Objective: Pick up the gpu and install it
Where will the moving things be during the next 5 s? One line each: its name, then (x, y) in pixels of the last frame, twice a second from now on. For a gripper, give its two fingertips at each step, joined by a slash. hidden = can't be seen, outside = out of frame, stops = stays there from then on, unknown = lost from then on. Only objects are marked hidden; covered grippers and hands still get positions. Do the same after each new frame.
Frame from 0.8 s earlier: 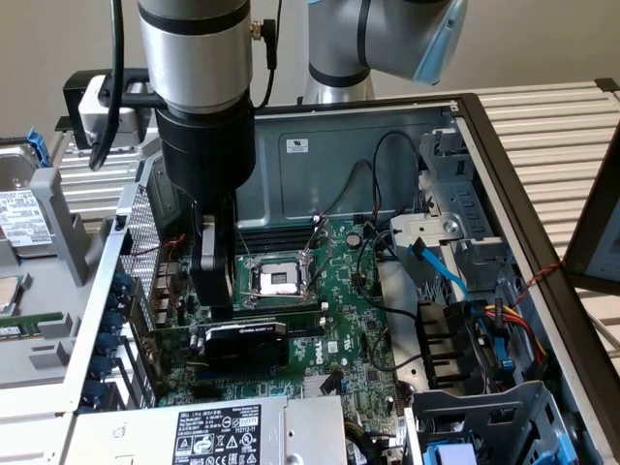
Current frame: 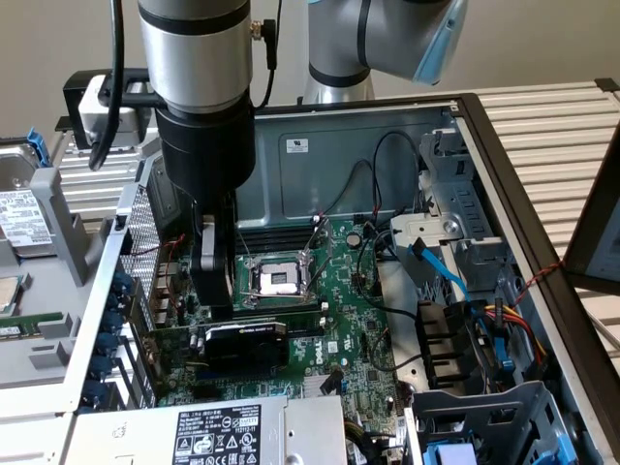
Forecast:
gripper: (237, 294)/(231, 325) (237, 294)/(231, 325) (236, 301)/(232, 320) (234, 310)/(234, 311) (232, 311)/(232, 311) (232, 312)/(232, 313) (223, 320)/(223, 321) (217, 328)/(217, 328) (220, 333)/(219, 334) (221, 339)/(221, 339) (223, 340)/(223, 341)

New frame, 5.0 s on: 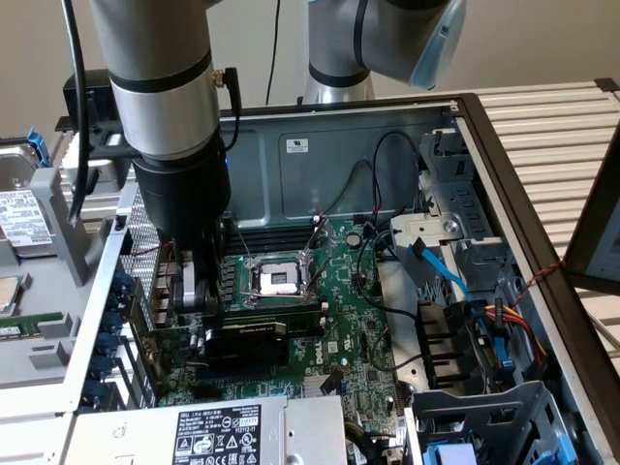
gripper: (223, 340)/(223, 341) (222, 344)/(222, 344) (222, 346)/(222, 347) (222, 343)/(222, 344) (226, 334)/(226, 335) (241, 337)/(241, 338) (253, 334)/(253, 335) (252, 335)/(252, 336) (252, 340)/(252, 341) (252, 344)/(252, 344) (248, 337)/(248, 338)

